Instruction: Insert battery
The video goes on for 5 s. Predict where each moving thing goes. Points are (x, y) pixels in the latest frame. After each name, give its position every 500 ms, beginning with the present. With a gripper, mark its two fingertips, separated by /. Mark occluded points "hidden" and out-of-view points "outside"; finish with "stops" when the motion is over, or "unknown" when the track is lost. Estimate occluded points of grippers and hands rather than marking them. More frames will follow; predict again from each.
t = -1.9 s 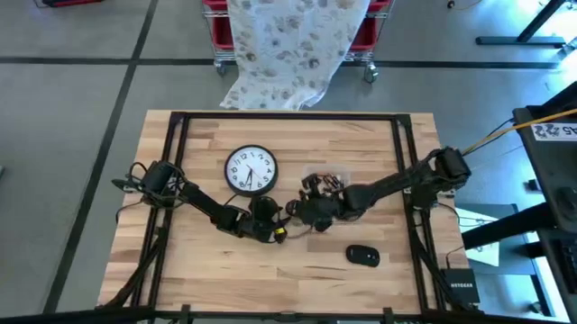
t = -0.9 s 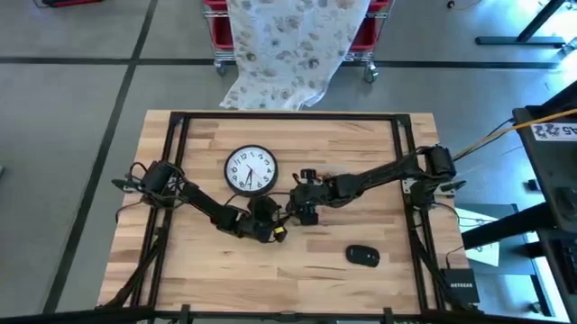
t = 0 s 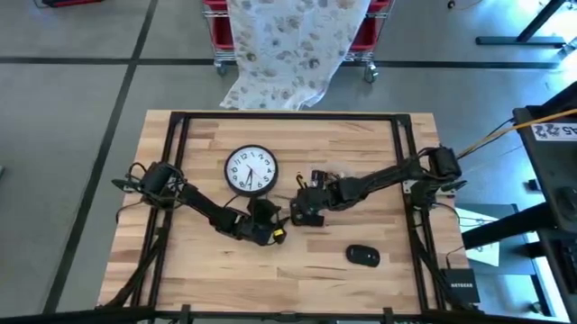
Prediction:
right gripper: (294, 213)/(294, 218) (292, 216)/(292, 221) (292, 217)/(292, 221) (292, 217)/(292, 221) (292, 217)/(292, 221) (292, 215)/(293, 220) (292, 215)/(293, 220) (291, 215)/(292, 220) (288, 218)/(289, 222) (279, 224)/(280, 228) (285, 227)/(286, 233)

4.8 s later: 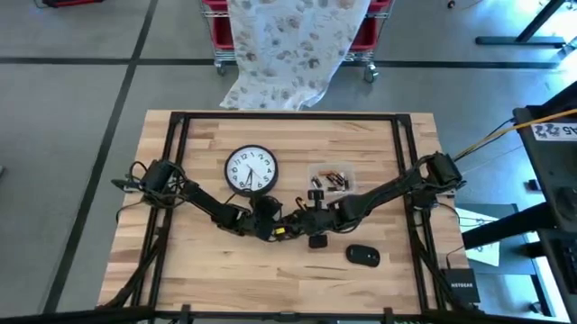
round black wall clock: (251, 170) (251, 170) (251, 170) (251, 170) (251, 170) (251, 170) (251, 170) (252, 172) (255, 176) (258, 187) (255, 207)
black computer mouse: (293, 225) (293, 225) (293, 225) (294, 224) (294, 225) (314, 236) (335, 233) (341, 226) stops
left gripper: (288, 226)/(285, 218) (287, 226)/(284, 219) (286, 226)/(283, 221) (286, 226)/(283, 220) (285, 226)/(280, 218) (281, 227)/(274, 214) (280, 227)/(274, 214) (276, 220)/(269, 208) (268, 207)/(263, 198) (260, 209)/(256, 201) (249, 227)/(246, 218)
right gripper: (279, 226)/(280, 230) (292, 229)/(293, 237) (303, 232)/(305, 243) (300, 230)/(305, 242) (288, 224)/(298, 235) (304, 233)/(316, 242) (324, 233)/(342, 239) (323, 231)/(338, 238) (314, 232)/(320, 244) (302, 244)/(305, 258) (280, 234)/(287, 246)

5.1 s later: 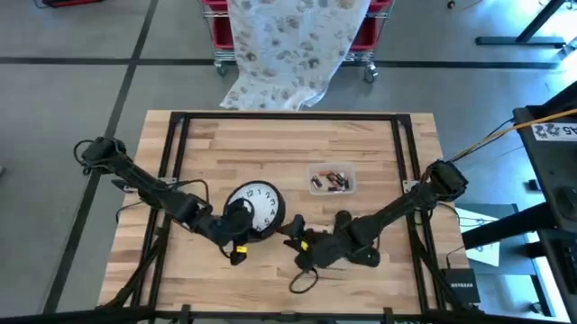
round black wall clock: (254, 211) (254, 212) (259, 219) (261, 221) (262, 226) (260, 231) (258, 231) (249, 233) (239, 236) (228, 238) (226, 238)
left gripper: (247, 230)/(244, 221) (249, 232)/(246, 223) (253, 233)/(252, 225) (246, 227)/(244, 215) (242, 226)/(240, 215) (243, 232)/(241, 224) (240, 235)/(238, 227) (233, 237)/(230, 229) (224, 239)/(221, 230) (215, 240)/(212, 232) (213, 244)/(210, 236)
right gripper: (276, 230)/(283, 242) (270, 220)/(278, 230) (273, 217)/(275, 226) (276, 210)/(281, 216) (276, 201)/(282, 208) (277, 207)/(280, 217) (284, 241)/(288, 252) (293, 230)/(298, 240) (304, 209)/(309, 216) (314, 188)/(321, 192) (315, 182)/(322, 187)

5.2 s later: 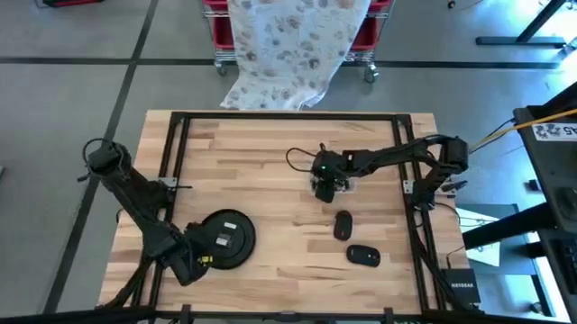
round black wall clock: (226, 238) (230, 237) (237, 234) (240, 232) (243, 230) (246, 229) stops
black and copper battery: hidden hidden hidden hidden hidden hidden hidden hidden hidden (294, 205) (301, 227)
left gripper: (213, 246)/(210, 238) (215, 246)/(212, 238) (220, 246)/(214, 236) (220, 247)/(214, 235) (222, 250)/(215, 235) (226, 251)/(217, 235) (228, 251)/(219, 236) (228, 251)/(219, 236) (228, 251)/(219, 236) (235, 251)/(226, 237) (240, 245)/(234, 237)
right gripper: (315, 182)/(321, 186) (315, 182)/(321, 186) (317, 182)/(322, 186) (317, 182)/(322, 186) (317, 181)/(321, 185) (317, 180)/(321, 184) (317, 180)/(321, 183) (315, 179)/(318, 183) (314, 177)/(316, 182) (293, 203)/(294, 208) (299, 225)/(301, 230)

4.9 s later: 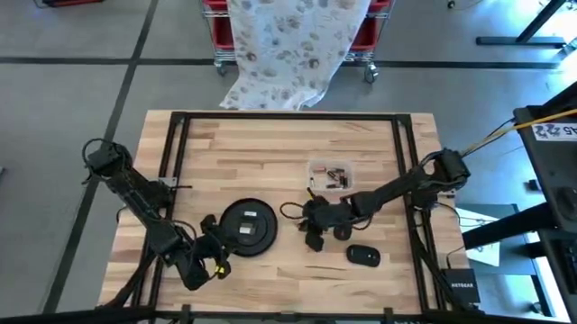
black and copper battery: (300, 226) (303, 229) hidden hidden (289, 269) hidden hidden hidden hidden hidden hidden
right gripper: (298, 224)/(300, 229) (300, 228)/(304, 232) (298, 232)/(302, 237) (295, 237)/(300, 242) (292, 243)/(298, 248) (285, 262)/(293, 268) (284, 268)/(293, 272) stops

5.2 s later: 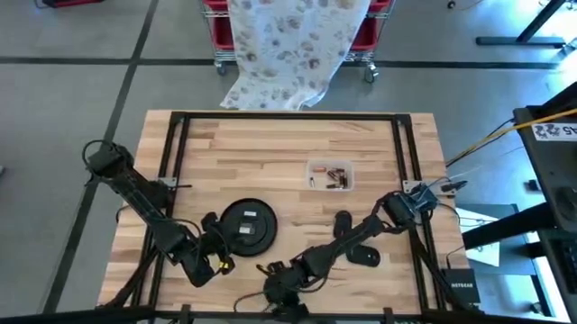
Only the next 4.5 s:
round black wall clock: (248, 228) (248, 228) (248, 228) (248, 228) (248, 228) (248, 228) (248, 228) (248, 228) (259, 237) (260, 238)
left gripper: (243, 244)/(237, 236) (243, 244)/(237, 236) (243, 244)/(237, 236) (243, 244)/(237, 236) (243, 244)/(237, 236) (243, 243)/(237, 235) (243, 243)/(237, 235) (229, 236)/(226, 223) (240, 237)/(237, 227) (241, 238)/(239, 228)
right gripper: (283, 270)/(290, 274) (283, 271)/(289, 274) (280, 268)/(286, 272) (281, 264)/(286, 267) (289, 262)/(294, 265) (285, 249)/(289, 253) (283, 239)/(287, 244) (264, 218)/(265, 223) (252, 225)/(257, 228) (250, 228)/(255, 231)

